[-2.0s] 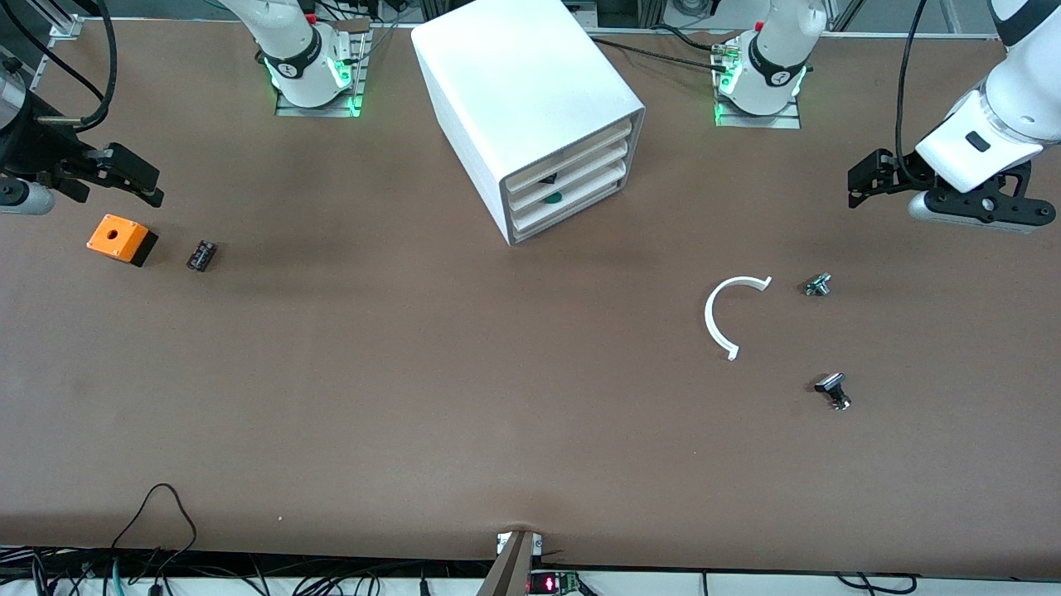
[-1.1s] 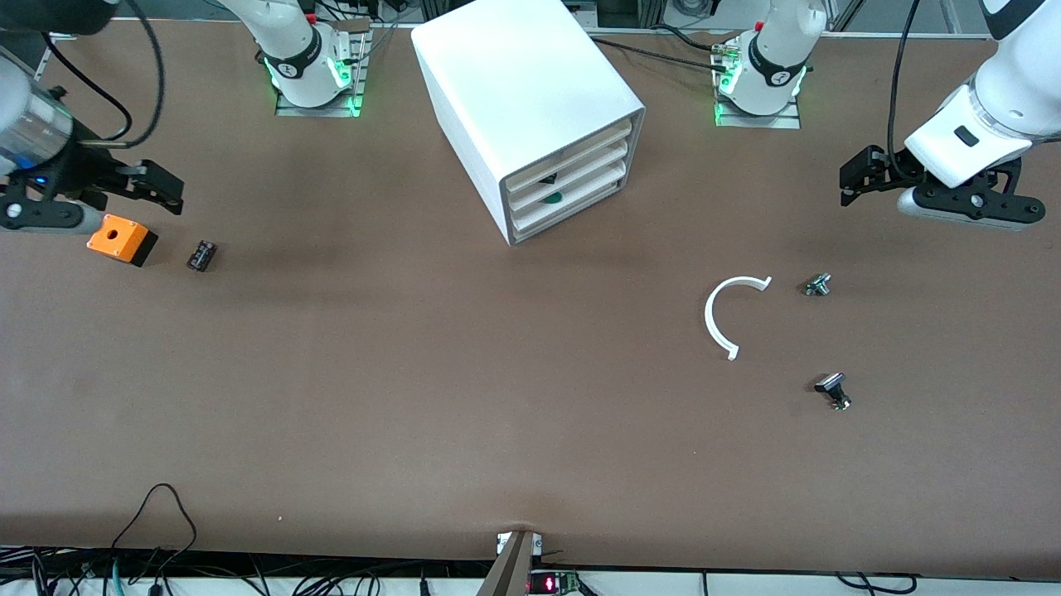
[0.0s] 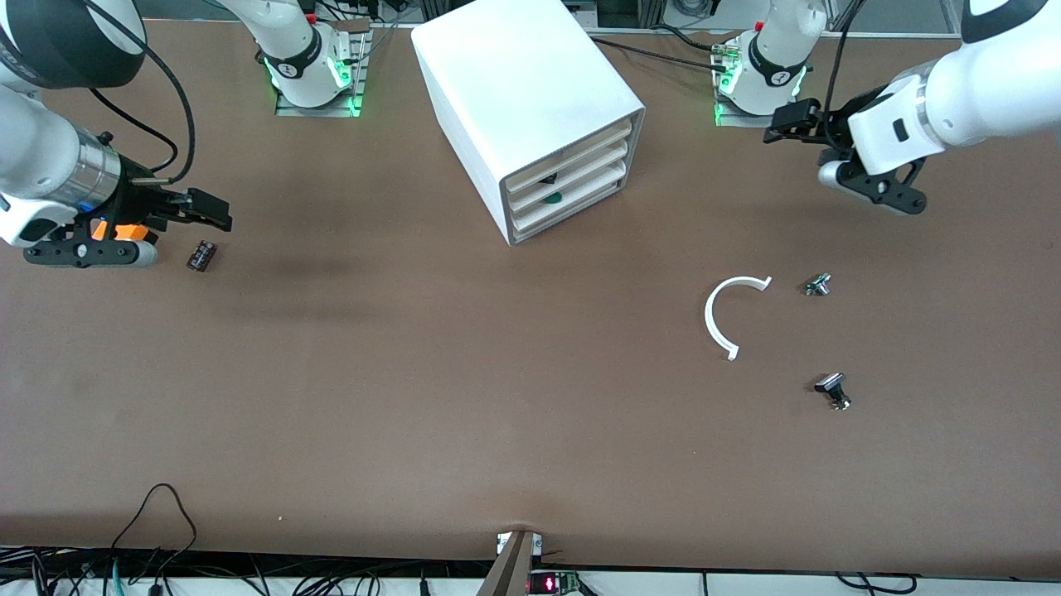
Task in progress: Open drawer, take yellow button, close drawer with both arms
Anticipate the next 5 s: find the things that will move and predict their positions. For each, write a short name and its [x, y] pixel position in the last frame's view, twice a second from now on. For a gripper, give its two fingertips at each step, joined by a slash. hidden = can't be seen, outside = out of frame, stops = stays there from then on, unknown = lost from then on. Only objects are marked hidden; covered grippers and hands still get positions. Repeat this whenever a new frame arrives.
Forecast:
white top drawer: [535, 99] [535, 99] [535, 99] [535, 99] [535, 99] [535, 99] [535, 99] [535, 99] [548, 121] [572, 164] [577, 174]
robot's left gripper: [764, 137]/[813, 158] [700, 153]/[727, 182] [665, 175]/[674, 205] [634, 168]/[638, 191] [619, 167]/[621, 191] [603, 147]/[604, 165] [597, 142]/[598, 160] [588, 144]/[588, 150] [606, 173]/[606, 179] [626, 215]/[626, 222] [664, 216]/[666, 249]
robot's right gripper: [168, 226]/[227, 226] [215, 245]/[269, 245] [273, 255]/[327, 258] [334, 260]/[386, 267] [369, 256]/[420, 265] [385, 248]/[436, 260] [387, 248]/[438, 260] [387, 248]/[438, 260] [391, 248]/[442, 260] [431, 253]/[483, 264] [506, 242]/[562, 246]

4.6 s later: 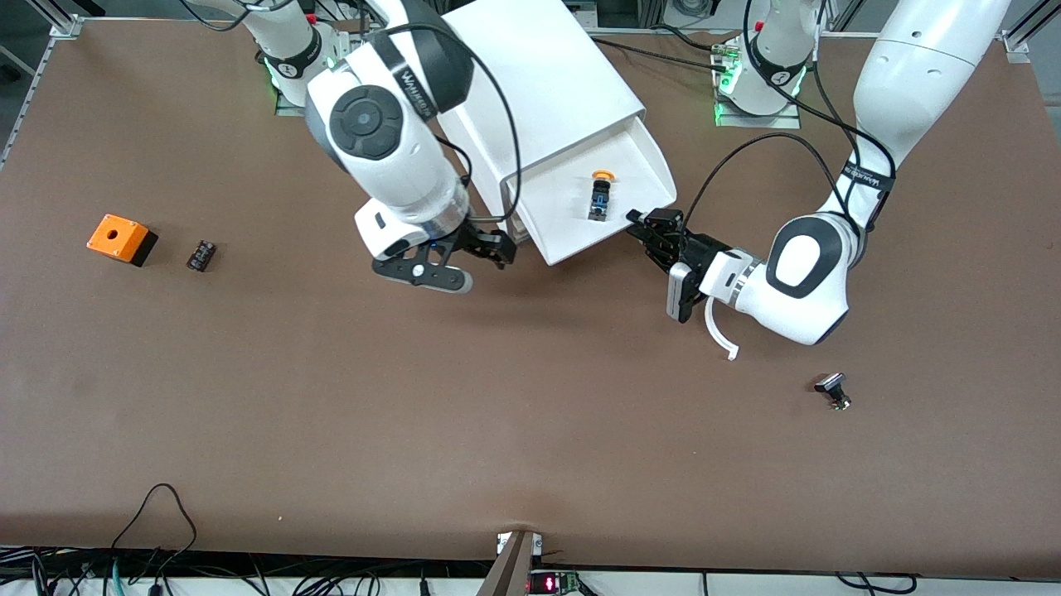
yellow push button: [600, 195] [600, 195] [600, 195] [600, 195] [598, 195] [577, 202] [527, 228] hidden hidden hidden hidden
robot's left gripper: [629, 216]/[629, 227] [685, 216]/[691, 253] [771, 221]/[805, 266] [821, 302]/[879, 347] [810, 311]/[872, 354] [808, 311]/[869, 353] [809, 311]/[870, 354] [809, 313]/[874, 351] [753, 311]/[815, 327] [650, 304]/[705, 302] [592, 276]/[642, 271]
robot's right gripper: [447, 253]/[500, 264] [524, 230]/[580, 231] [568, 199]/[621, 197] [571, 207]/[615, 210] [589, 205]/[607, 207] [578, 204]/[596, 206] [482, 253]/[503, 256] [361, 298]/[383, 298] [283, 343]/[302, 342] [255, 341]/[272, 339] [219, 327]/[236, 325]

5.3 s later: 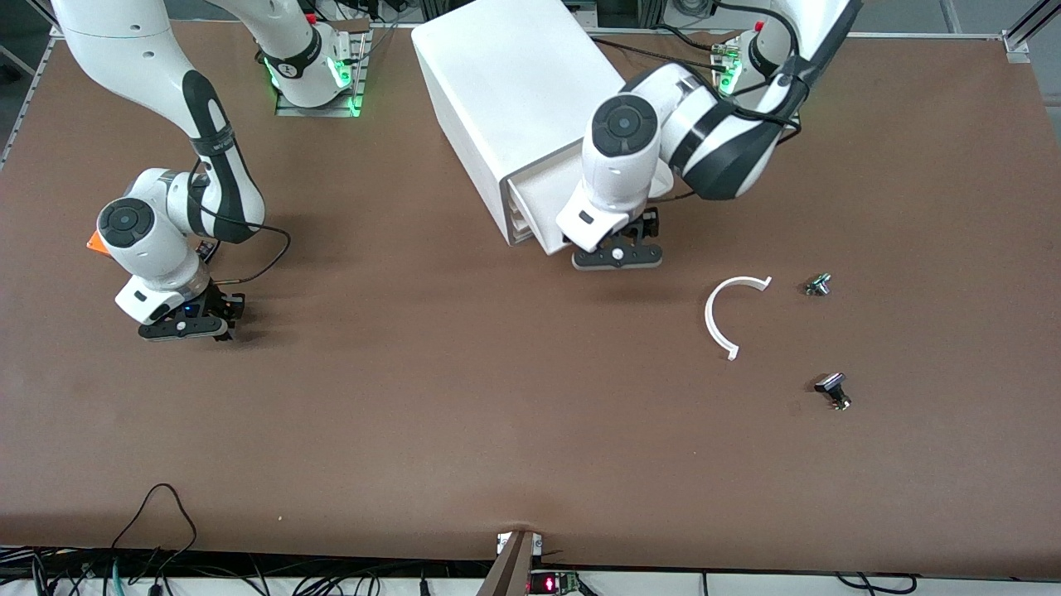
white top drawer: [572, 164] [559, 140] [545, 117] [535, 99] stops
robot's left gripper: [582, 245]/[633, 242] [571, 223]/[620, 222] [556, 201]/[604, 203] [549, 192]/[597, 191] [548, 191]/[596, 189] [548, 191]/[595, 190] [608, 233]/[662, 232] [754, 256]/[815, 270] [850, 248]/[911, 266] [838, 234]/[901, 248] [842, 234]/[905, 236]
robot's right gripper: [210, 325]/[228, 323] [214, 328]/[260, 321] [238, 327]/[287, 322] [266, 324]/[317, 324] [189, 316]/[247, 319] [132, 264]/[195, 269] [126, 220]/[191, 224] [102, 189]/[171, 196] [94, 188]/[164, 193] [94, 184]/[164, 188] [81, 183]/[150, 190]

